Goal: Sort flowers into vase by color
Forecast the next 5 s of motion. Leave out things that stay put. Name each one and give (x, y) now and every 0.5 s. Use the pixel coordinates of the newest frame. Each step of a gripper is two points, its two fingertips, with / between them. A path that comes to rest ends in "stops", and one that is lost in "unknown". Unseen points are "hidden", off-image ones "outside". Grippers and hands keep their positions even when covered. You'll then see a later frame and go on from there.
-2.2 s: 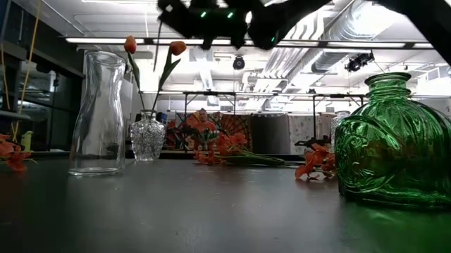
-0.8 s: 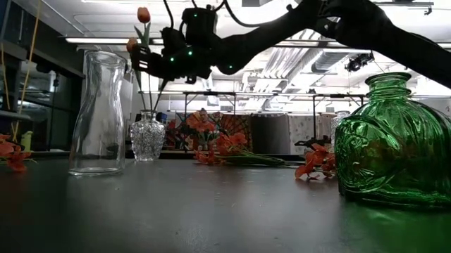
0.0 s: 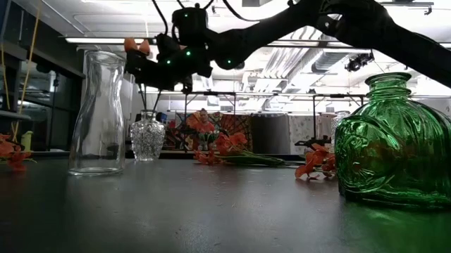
red-orange flower bunch: (238, 153) (238, 153) (238, 153) (238, 153) (238, 153) (238, 153) (238, 153) (238, 153) (240, 129) (235, 93) (244, 51)
right gripper: (133, 73)/(141, 74) (126, 76)/(143, 82) (164, 88)/(169, 99) (210, 102)/(212, 110) (277, 130)/(281, 139) (277, 114)/(281, 123) (273, 141)/(281, 147) (277, 165)/(281, 167) (266, 138)/(270, 140) (250, 100)/(254, 103) (253, 62)/(256, 65)

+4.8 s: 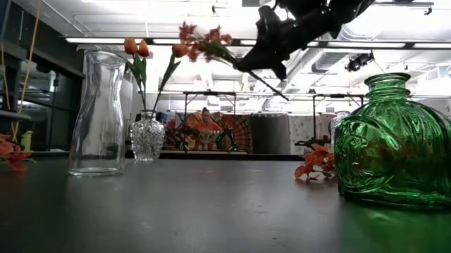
red-orange flower bunch: (223, 53) (285, 45) (310, 41) (331, 41) (334, 57) (337, 72) stops
right gripper: (234, 65)/(237, 68) (290, 56)/(294, 58) (311, 57)/(315, 59) (328, 60)/(333, 62) (328, 66)/(341, 68) (329, 72)/(348, 74) (344, 67)/(364, 70) (358, 62)/(381, 66) (386, 37)/(398, 41) (415, 82)/(426, 90) (400, 138)/(412, 144)

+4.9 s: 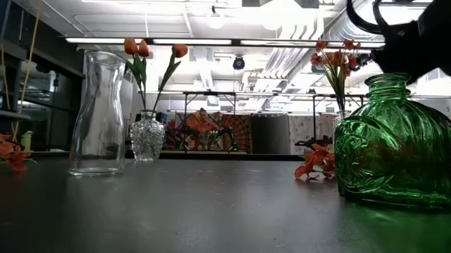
red-orange flower bunch: (342, 164) (342, 164) (356, 48) (340, 8) (337, 12) (340, 22) (342, 32) (340, 43) (331, 58) (328, 67) (329, 68)
right gripper: (398, 130)/(412, 137) (405, 171)/(412, 174) (430, 37)/(437, 39) outside outside outside (341, 51)/(346, 51) (339, 60)/(345, 61) (330, 66)/(346, 68) (322, 60)/(344, 63) (329, 63)/(345, 67)

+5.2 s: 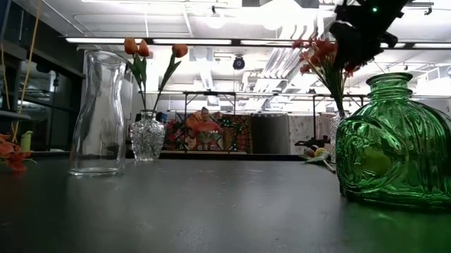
red-orange flower bunch: (330, 68) (333, 67) (333, 67) (333, 67) (333, 67) (337, 69) (342, 70) (344, 70) stops
right gripper: (335, 67)/(347, 72) (345, 94)/(351, 99) (335, 94)/(350, 97) (333, 95)/(345, 97) (331, 96)/(340, 98) (334, 101)/(341, 102) (337, 106)/(343, 107) (340, 101)/(347, 103) (342, 93)/(350, 98) (345, 86)/(354, 92) (357, 53)/(360, 73)

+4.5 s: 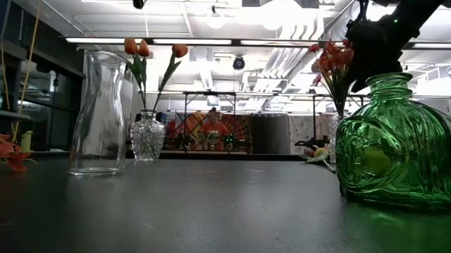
right gripper: (345, 86)/(354, 92) (357, 53)/(360, 73) (375, 21)/(372, 51) (386, 6)/(378, 39) (376, 17)/(367, 48) (372, 29)/(365, 58) (368, 36)/(363, 65) (365, 37)/(361, 65) stops

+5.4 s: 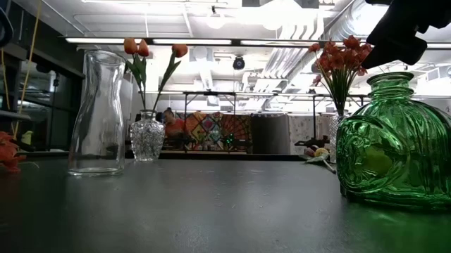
red-orange flower bunch: (340, 74) (340, 74) (340, 74) (340, 74) (340, 74) (340, 74) (340, 74) (341, 74) (345, 74) (349, 74) (351, 75)
red-orange flower bunch: (346, 70) (346, 70) (346, 70) (346, 70) (346, 70) (346, 70) (346, 70) (348, 70) (352, 70) (356, 71) (359, 73)
red-orange flower bunch: (6, 153) (12, 137) (23, 109) (67, 34) hidden (247, 7) (270, 28) (287, 42) (294, 46) (302, 50) (304, 54)
small textured clear glass vase: (341, 138) (341, 138) (341, 138) (341, 138) (341, 138) (341, 138) (341, 138) (342, 138) (345, 137) (348, 137) (350, 136)
left gripper: outside outside outside (41, 23)/(37, 28) outside (252, 11)/(254, 14) (282, 38)/(284, 42) (303, 56)/(304, 61) (310, 60)/(311, 65) (317, 64)/(318, 69) (320, 68)/(321, 72)

